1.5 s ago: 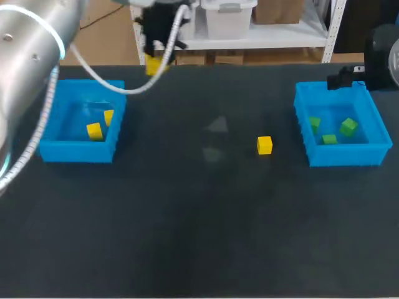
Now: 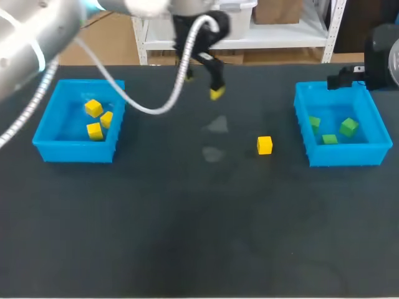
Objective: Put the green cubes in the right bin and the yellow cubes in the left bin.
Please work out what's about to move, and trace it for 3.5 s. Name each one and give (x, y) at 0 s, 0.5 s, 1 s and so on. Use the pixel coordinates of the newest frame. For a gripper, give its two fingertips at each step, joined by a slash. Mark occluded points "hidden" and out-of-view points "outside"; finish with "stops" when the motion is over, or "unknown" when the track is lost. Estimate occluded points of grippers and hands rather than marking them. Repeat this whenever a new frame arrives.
yellow cube: (264, 145) (264, 145) (264, 145) (262, 138) (257, 126) (252, 114) (200, 91) (135, 65)
robot's left gripper: (187, 78)/(212, 95) (254, 102)/(268, 128) (261, 114)/(265, 141) (266, 121)/(270, 147) (263, 130)/(267, 153) (255, 120)/(258, 129) (217, 63)/(223, 71) (135, 56)/(144, 62)

